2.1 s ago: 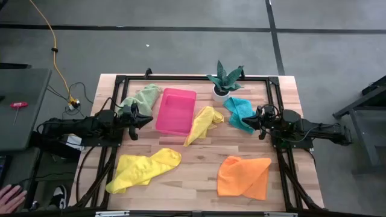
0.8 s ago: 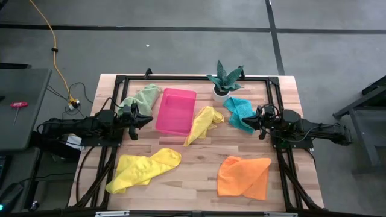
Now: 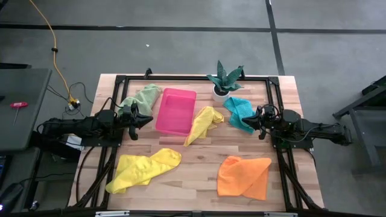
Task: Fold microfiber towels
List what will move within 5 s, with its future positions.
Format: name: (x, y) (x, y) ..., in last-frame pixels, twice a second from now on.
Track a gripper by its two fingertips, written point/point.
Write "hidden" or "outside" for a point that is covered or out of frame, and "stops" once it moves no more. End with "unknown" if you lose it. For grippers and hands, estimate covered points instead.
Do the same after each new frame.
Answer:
robot's right gripper: (242, 120)/(242, 120) (242, 120)/(242, 120) (242, 120)/(242, 120) (242, 120)/(242, 120) (242, 120)/(242, 120) (242, 120)/(242, 120) (242, 120)/(242, 120) (242, 120)/(242, 120) (242, 120)/(242, 120) (242, 120)/(242, 120) (251, 102)/(251, 102)

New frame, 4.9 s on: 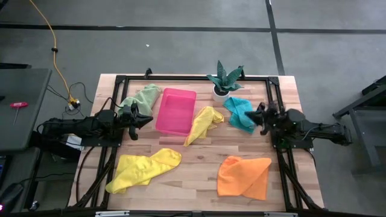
teal microfiber towel: (241, 114) (241, 114) (241, 114) (241, 114) (241, 114) (241, 114) (241, 114) (239, 114) (239, 114) (235, 117) (231, 120)
robot's left gripper: (153, 119)/(153, 119) (152, 115)/(152, 115) (153, 106)/(153, 106) (161, 107)/(162, 110) (162, 108)/(164, 113) (162, 108)/(164, 113) (162, 108)/(164, 113) (162, 108)/(164, 113) (162, 108)/(164, 113) (164, 107)/(166, 112) (184, 111)/(185, 117)
robot's right gripper: (245, 112)/(245, 112) (262, 93)/(262, 93) (242, 105)/(242, 104) (246, 124)/(253, 124) (245, 124)/(252, 126) (239, 117)/(245, 120) (241, 113)/(247, 117) (243, 108)/(247, 113) (243, 107)/(247, 111) (238, 108)/(238, 108) (228, 110)/(228, 110)

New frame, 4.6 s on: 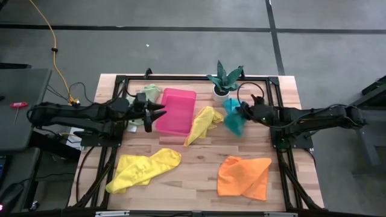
teal microfiber towel: (234, 118) (230, 120) (227, 122) stops
robot's left gripper: (166, 106)/(168, 111) (191, 111)/(192, 118) (218, 115)/(220, 125) (221, 109)/(224, 118) (218, 101)/(222, 109) (218, 99)/(222, 107) (216, 97)/(219, 104) (217, 101)/(220, 108) (220, 113)/(222, 121) (220, 103)/(223, 111) (219, 95)/(223, 104)
robot's right gripper: (235, 109)/(235, 109) (226, 110)/(226, 110) (222, 111)/(222, 111) (222, 110)/(222, 110) (223, 108)/(223, 108) (224, 106)/(224, 106) stops

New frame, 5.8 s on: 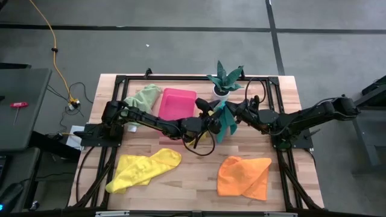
robot's left gripper: (220, 100)/(223, 107) (222, 101)/(224, 107) (223, 103)/(223, 104) (223, 105)/(223, 105) (223, 110)/(223, 110) (219, 108)/(219, 108) (219, 106)/(219, 106) (218, 109)/(218, 109) (215, 110)/(215, 110) (214, 113)/(214, 113) (214, 113)/(214, 113)
robot's right gripper: (225, 103)/(225, 103) (225, 102)/(225, 102) (226, 102)/(226, 102) (226, 102)/(226, 102) (234, 103)/(234, 103) (238, 124)/(242, 122) (231, 141)/(235, 138) (225, 142)/(225, 142) (230, 133)/(230, 133) (243, 122)/(243, 122) (246, 134)/(247, 133)

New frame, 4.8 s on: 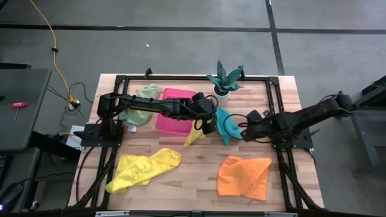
teal microfiber towel: (227, 126) (227, 126) (227, 126) (227, 126) (228, 124) (233, 113) (238, 104) (236, 119) (232, 139) (226, 153) (221, 167)
robot's left gripper: (214, 113)/(214, 113) (214, 113)/(214, 113) (214, 113)/(214, 113) (214, 113)/(214, 113) (208, 109)/(208, 109) (209, 89)/(209, 89) (208, 88)/(208, 88) (209, 108)/(209, 108) (202, 149)/(202, 149) (192, 170)/(192, 170) (188, 180)/(188, 180)
robot's right gripper: (247, 125)/(247, 125) (239, 144)/(243, 139) (237, 141)/(241, 135) (238, 136)/(241, 134) (245, 128)/(245, 128) (258, 115)/(258, 115) (271, 100)/(271, 100) (268, 115)/(268, 115) (266, 137)/(266, 137) (260, 170)/(260, 170) (258, 193)/(258, 193)

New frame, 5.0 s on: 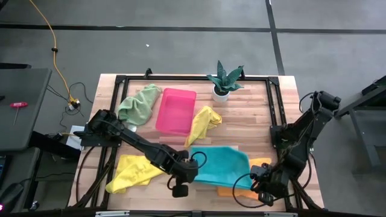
teal microfiber towel: (221, 167) (220, 164) (220, 161) stops
robot's left gripper: (188, 180)/(188, 180) (188, 177)/(188, 177) (195, 157)/(195, 157) (194, 152)/(194, 152) (192, 149)/(192, 149) (192, 148)/(192, 148) (191, 146)/(193, 148) (187, 141)/(190, 146) (198, 161)/(200, 165) (200, 159)/(201, 160) (192, 158)/(192, 158)
robot's right gripper: (258, 193)/(258, 193) (252, 173)/(252, 173) (248, 158)/(248, 158) (250, 154)/(250, 154) (250, 153)/(250, 153) (250, 153)/(250, 153) (248, 153)/(251, 152) (251, 149)/(258, 146) (260, 165)/(262, 163) (255, 175)/(255, 175) (257, 177)/(257, 177)

